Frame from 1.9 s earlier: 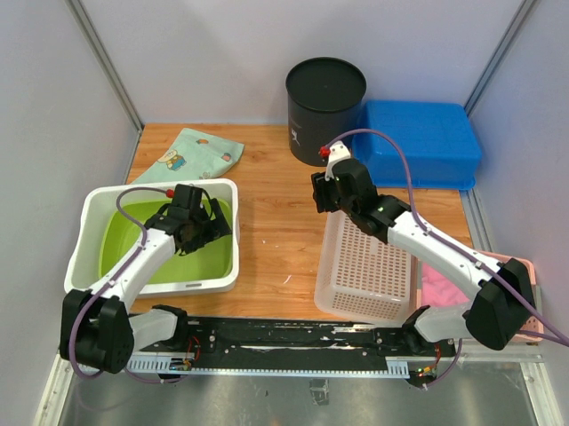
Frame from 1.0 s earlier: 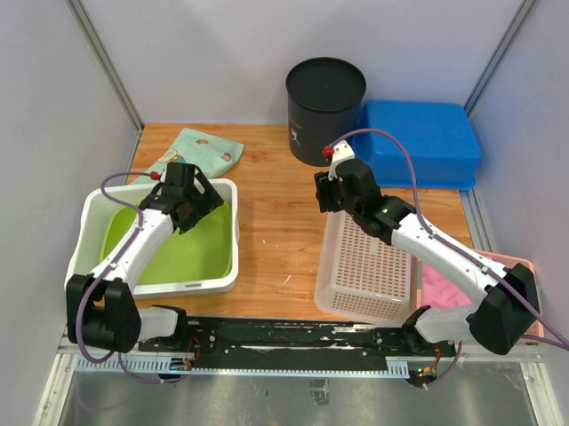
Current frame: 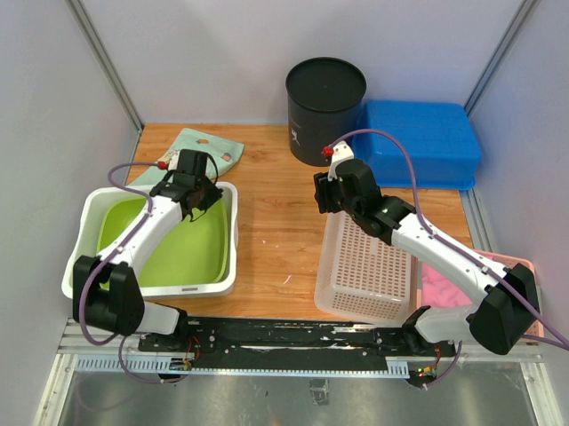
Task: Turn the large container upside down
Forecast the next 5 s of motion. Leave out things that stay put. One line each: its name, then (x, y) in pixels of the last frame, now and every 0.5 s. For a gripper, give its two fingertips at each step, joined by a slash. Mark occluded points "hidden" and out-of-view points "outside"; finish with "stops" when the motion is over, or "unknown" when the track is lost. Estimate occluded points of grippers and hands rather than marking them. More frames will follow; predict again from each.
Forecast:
green plastic tub: (163, 241) (169, 204) (168, 193) (168, 193) (166, 193) (154, 196) (177, 192) (243, 141) (307, 162) (293, 180) (293, 183)
robot's left gripper: (216, 198)/(219, 195) (207, 165)/(210, 163) (210, 153)/(212, 151) (210, 153)/(212, 151) (210, 155)/(212, 154) (208, 155)/(211, 153) (202, 144)/(212, 139) (192, 119)/(219, 120) (194, 141)/(225, 141) (215, 175)/(243, 174) (221, 171)/(225, 171)
robot's right gripper: (317, 195)/(331, 190) (315, 196)/(330, 191) (259, 206)/(271, 199) (228, 200)/(243, 195) (218, 195)/(234, 191) (218, 190)/(225, 189) (234, 183)/(236, 182) (290, 136)/(292, 136) (368, 148)/(370, 148) (359, 158)/(360, 158) (360, 158)/(362, 158)

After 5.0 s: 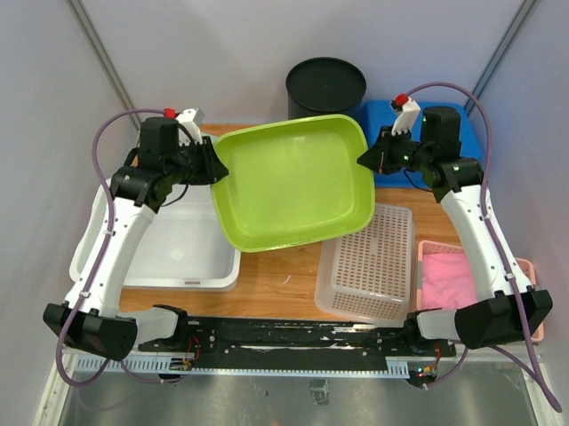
green plastic tub: (293, 183) (287, 162) (289, 143) (288, 139) (283, 146) (274, 143) (286, 136) (290, 189) (288, 199) (307, 184) (292, 211)
large white tub: (161, 235) (161, 235) (161, 235) (161, 235) (161, 235) (161, 235) (161, 235) (161, 235) (161, 235) (161, 235) (145, 237)
robot's left gripper: (221, 171)/(228, 171) (219, 171)/(221, 170) (222, 167)/(224, 166) (221, 167)/(223, 165) (221, 168)/(223, 167) (204, 152)/(228, 133) (188, 143)/(215, 129) (175, 165)/(207, 151) (184, 169)/(216, 159) (201, 177)/(233, 172) (217, 210)/(244, 208)
robot's right gripper: (360, 159)/(362, 159) (347, 151)/(372, 144) (296, 173)/(322, 156) (229, 219)/(244, 200) (240, 203)/(241, 201) (235, 181)/(237, 180) (269, 152)/(270, 151) (297, 187)/(298, 187) (292, 182)/(292, 183) (325, 155)/(325, 156) (333, 168)/(333, 169)

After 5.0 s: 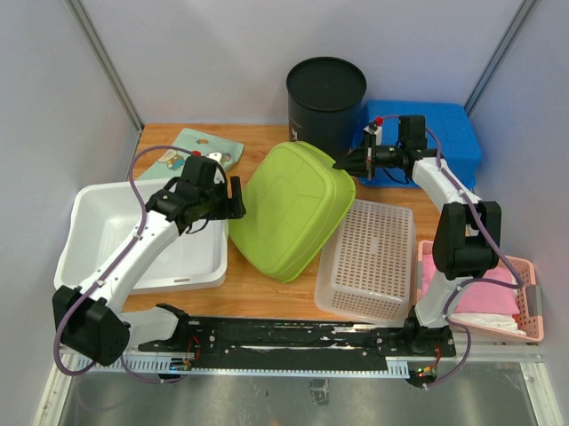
green plastic tub: (292, 211) (302, 214) (302, 227) (292, 253) (276, 266) (243, 282) (243, 282) (243, 282) (243, 282) (243, 282) (246, 286)
large white tub: (145, 237) (149, 225) (167, 188) (174, 177) (174, 176) (174, 176) (174, 176) (174, 176) (178, 170) stops
robot's left gripper: (220, 212)/(244, 210) (230, 210)/(232, 210) (241, 176)/(242, 176) (233, 146)/(254, 147) (229, 142)/(259, 139) (223, 156)/(255, 152) (206, 180)/(240, 177) (221, 184)/(249, 182) (247, 169)/(251, 169) (229, 148)/(258, 144) (208, 161)/(239, 155)
robot's right gripper: (334, 169)/(334, 170) (346, 170)/(346, 171) (347, 183)/(347, 184) (341, 202)/(342, 203) (338, 226)/(338, 227) (308, 233)/(317, 234) (305, 222)/(322, 216) (291, 232)/(310, 223) (270, 228)/(286, 219) (252, 212)/(266, 207) (272, 227)/(284, 223)

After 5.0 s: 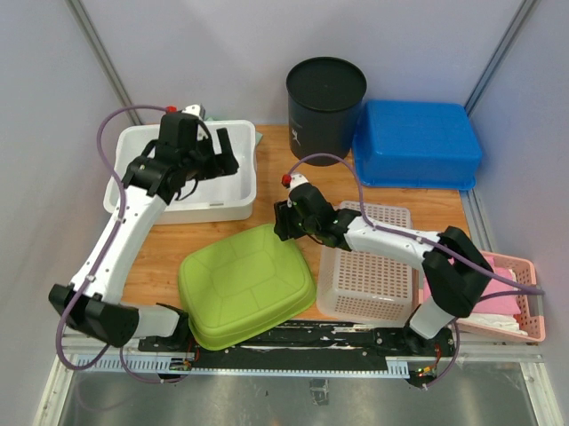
green plastic tub: (246, 286) (246, 286) (244, 284) (232, 276) (232, 276) (234, 276) (237, 278) (241, 279) (242, 278) (236, 272) (236, 272)
robot's left gripper: (206, 169)/(237, 164) (190, 214)/(221, 206) (187, 208)/(218, 197) (187, 206)/(218, 196) (180, 229)/(212, 218) (159, 277)/(189, 256) (164, 282)/(189, 257) (177, 280)/(201, 256) (179, 275)/(203, 253) (199, 237)/(219, 216) (177, 220)/(201, 199)
robot's right gripper: (276, 229)/(290, 224) (251, 299)/(256, 280) (245, 317)/(249, 292) (244, 306)/(252, 282) (266, 266)/(283, 249) (273, 236)/(292, 229) (279, 231)/(297, 228) (274, 237)/(288, 236) (276, 237)/(290, 237) (276, 240)/(289, 241) (283, 247)/(298, 245)

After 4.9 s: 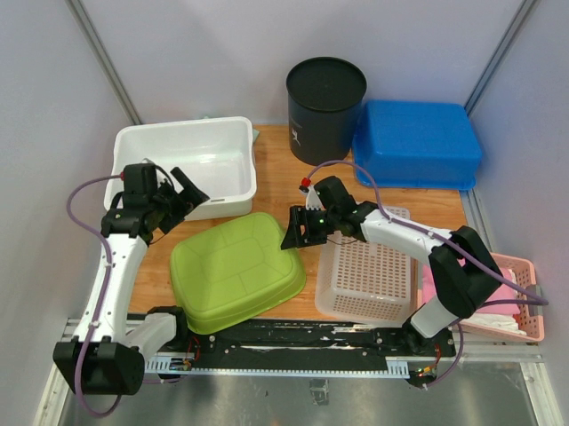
large white tub: (182, 169) (182, 169) (182, 169) (182, 169) (182, 169) (182, 169) (229, 122) (256, 88) (271, 116) (250, 125) (236, 136)
robot's left gripper: (184, 218)/(207, 197) (171, 275)/(195, 251) (180, 261)/(203, 239) (167, 219)/(194, 200) (213, 146)/(244, 138) (251, 163)/(254, 162) (264, 118)/(266, 117) (257, 66)/(257, 64) (257, 85)/(255, 82) (214, 107)/(212, 104) (190, 146)/(188, 136)
robot's right gripper: (282, 247)/(296, 246) (282, 246)/(298, 244) (283, 251)/(299, 250) (291, 251)/(309, 248) (318, 229)/(342, 230) (321, 239)/(346, 241) (319, 240)/(342, 242) (320, 241)/(343, 244) (319, 241)/(342, 244) (313, 237)/(335, 239) (310, 236)/(332, 238)

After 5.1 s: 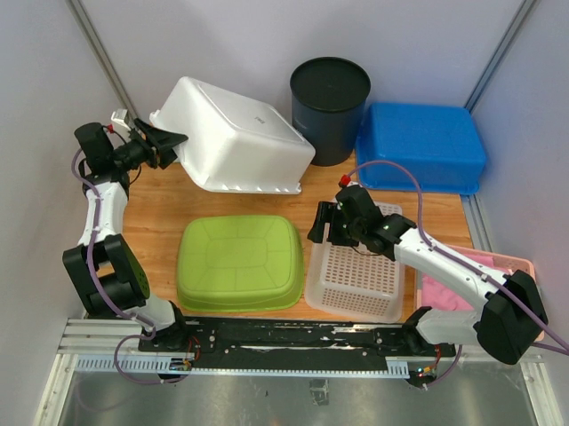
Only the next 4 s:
large white tub: (233, 138) (229, 153) (225, 161) (222, 162) (219, 167) (219, 167) (219, 167) (215, 162) (212, 161)
robot's left gripper: (186, 149)/(187, 137) (161, 174)/(176, 151) (139, 145)/(168, 126) (191, 194)/(221, 187) (186, 192)/(214, 181) (176, 172)/(204, 159) (185, 223)/(212, 209) (173, 174)/(201, 161) (183, 202)/(211, 198)
robot's right gripper: (309, 236)/(332, 238) (308, 237)/(331, 238) (296, 237)/(318, 234) (283, 235)/(305, 230) (295, 237)/(318, 233) (324, 231)/(350, 229) (322, 237)/(347, 235) (340, 211)/(371, 211) (396, 170)/(434, 175)

